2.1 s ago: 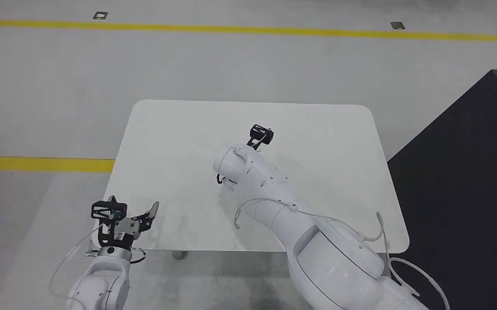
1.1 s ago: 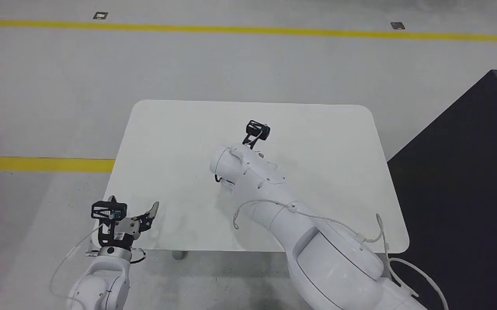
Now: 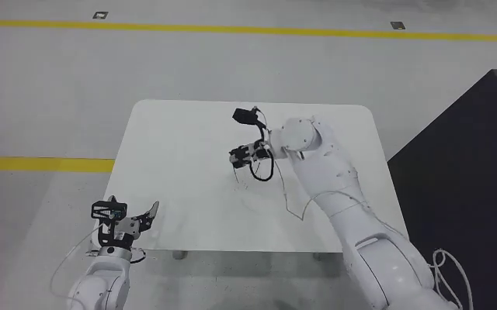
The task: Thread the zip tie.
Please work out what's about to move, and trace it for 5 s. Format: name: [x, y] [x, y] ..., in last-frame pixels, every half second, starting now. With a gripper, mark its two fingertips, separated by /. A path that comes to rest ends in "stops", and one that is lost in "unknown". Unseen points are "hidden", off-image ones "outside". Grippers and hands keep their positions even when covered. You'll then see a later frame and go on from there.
black zip tie: [235, 169] [240, 182] [245, 186] [244, 183] [236, 174] [231, 170] [230, 169] [243, 161] [241, 170] [241, 174] [240, 179]
robot's left gripper: [110, 199]/[160, 203] [110, 199]/[160, 203] [110, 199]/[160, 203] [110, 199]/[160, 203] [142, 202]/[191, 217] [171, 218]/[224, 231] [180, 216]/[234, 228] [196, 199]/[249, 208] [203, 194]/[255, 204] [200, 190]/[251, 195] [211, 197]/[249, 197]
robot's right gripper: [229, 161]/[229, 161] [234, 180]/[234, 180] [229, 178]/[229, 178] [239, 174]/[239, 174] [229, 164]/[229, 164] [227, 158]/[227, 158] [226, 161]/[226, 161] [246, 149]/[246, 149] [241, 159]/[241, 159] [241, 164]/[241, 164] [240, 169]/[240, 169]

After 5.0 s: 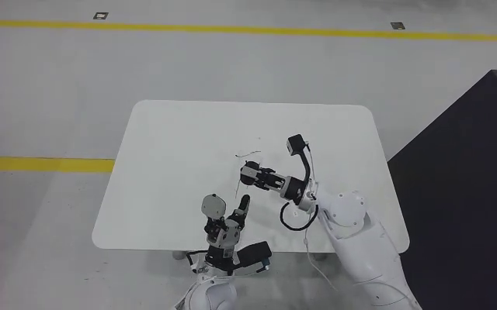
black zip tie: [240, 179] [239, 181] [239, 181] [239, 181] [239, 181] [238, 181] [238, 181] [238, 181] [236, 181] stops
robot's left gripper: [211, 197]/[249, 197] [220, 190]/[245, 192] [226, 187]/[242, 189] [228, 186]/[241, 188] [233, 186]/[237, 187] [228, 186]/[240, 188] [232, 186]/[236, 187] [234, 186]/[235, 186] [232, 187]/[232, 188] [226, 187]/[227, 187] [226, 189]/[226, 189]
robot's right gripper: [240, 169]/[240, 169] [237, 172]/[237, 172] [237, 172]/[237, 172] [237, 172]/[237, 172] [237, 172]/[237, 172] [237, 172]/[237, 172] [237, 172]/[237, 172] [237, 172]/[237, 172] [237, 171]/[242, 175] [245, 168]/[249, 175] [262, 172]/[254, 187]

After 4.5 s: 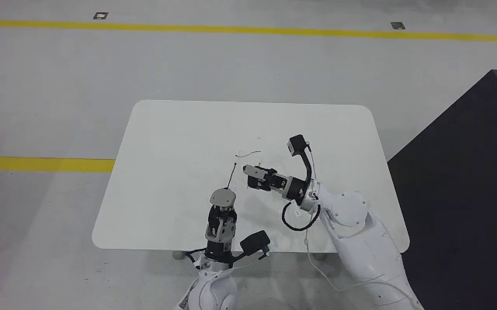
black zip tie: [230, 181] [232, 182] [235, 185] [240, 186] [242, 187] [242, 187] [242, 187] [242, 187] [241, 187] [245, 184] [247, 183]
robot's left gripper: [226, 187]/[227, 187] [226, 189]/[226, 189] [232, 191]/[232, 191] [237, 192]/[237, 192] [239, 192]/[239, 192] [238, 192]/[239, 192] [238, 192]/[238, 192] [236, 192]/[237, 192] [236, 192]/[236, 192] [237, 194]/[238, 194] [221, 203]/[244, 195]
robot's right gripper: [245, 168]/[249, 175] [262, 172]/[254, 187] [255, 169]/[249, 183] [243, 174]/[242, 181] [237, 180]/[237, 184] [239, 178]/[239, 180] [239, 177]/[239, 179] [237, 180]/[237, 182] [237, 182]/[237, 182] [239, 180]/[239, 180] [243, 175]/[243, 175]

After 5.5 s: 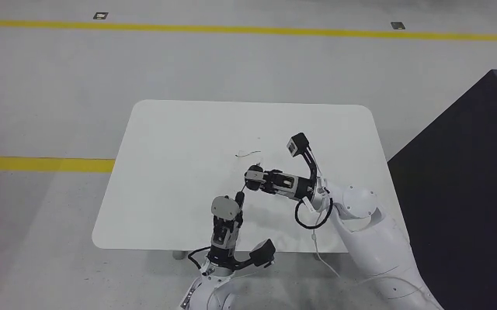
black zip tie: [248, 181] [247, 181] [245, 182] [243, 182] [242, 182] [244, 182] [245, 183] [244, 183] [244, 184] [243, 184] [263, 169]
robot's left gripper: [225, 199]/[242, 193] [235, 195]/[239, 193] [236, 194]/[237, 194] [236, 194]/[236, 194] [236, 194]/[236, 194] [237, 194]/[237, 193] [237, 194]/[238, 194] [236, 193]/[237, 193] [235, 194]/[235, 194] [235, 195]/[235, 195] [228, 196]/[236, 192]
robot's right gripper: [244, 174]/[244, 174] [243, 174]/[243, 174] [241, 176]/[241, 176] [243, 174]/[242, 184] [241, 177]/[240, 186] [238, 177]/[238, 181] [237, 179]/[237, 181] [235, 181]/[235, 183] [237, 182]/[237, 183] [237, 183]/[237, 183] [242, 174]/[242, 174]

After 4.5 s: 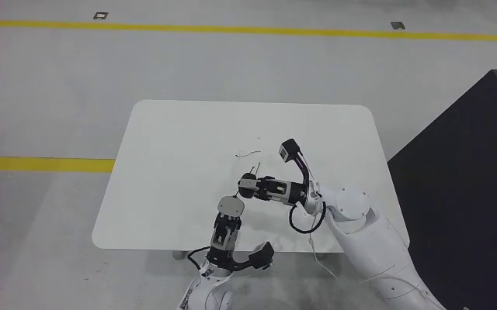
black zip tie: [243, 184] [263, 169] [282, 153] [302, 138] [333, 128] [343, 128] [329, 146] [279, 155] [266, 130] [222, 161] [189, 184]
robot's left gripper: [235, 195]/[235, 195] [228, 196]/[236, 192] [216, 204]/[241, 194] [203, 198]/[223, 194] [204, 197]/[222, 199] stops
robot's right gripper: [237, 183]/[237, 183] [242, 174]/[242, 174] [265, 151]/[265, 151] [295, 137]/[295, 137] [315, 128]/[316, 127] [336, 134]/[337, 133] [316, 149]/[317, 148] [275, 138]/[275, 139] [266, 118]/[267, 118] [184, 177]/[184, 177] [182, 185]/[182, 185]

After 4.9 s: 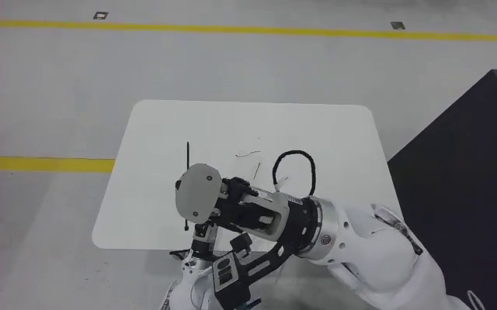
black zip tie: [187, 186] [195, 174] [203, 161] [203, 170] [202, 174] [200, 180] [194, 185] [201, 186] [309, 122] [333, 120] [330, 134]
robot's right gripper: [177, 182]/[177, 183] [199, 172]/[199, 172] [193, 154]/[193, 155] [189, 172]/[189, 172] [192, 166]/[192, 167] [199, 167]/[199, 167] [177, 185]/[177, 185] [197, 176]/[197, 177] [301, 105]/[301, 105] [315, 124]/[316, 124] [324, 130]/[324, 129]

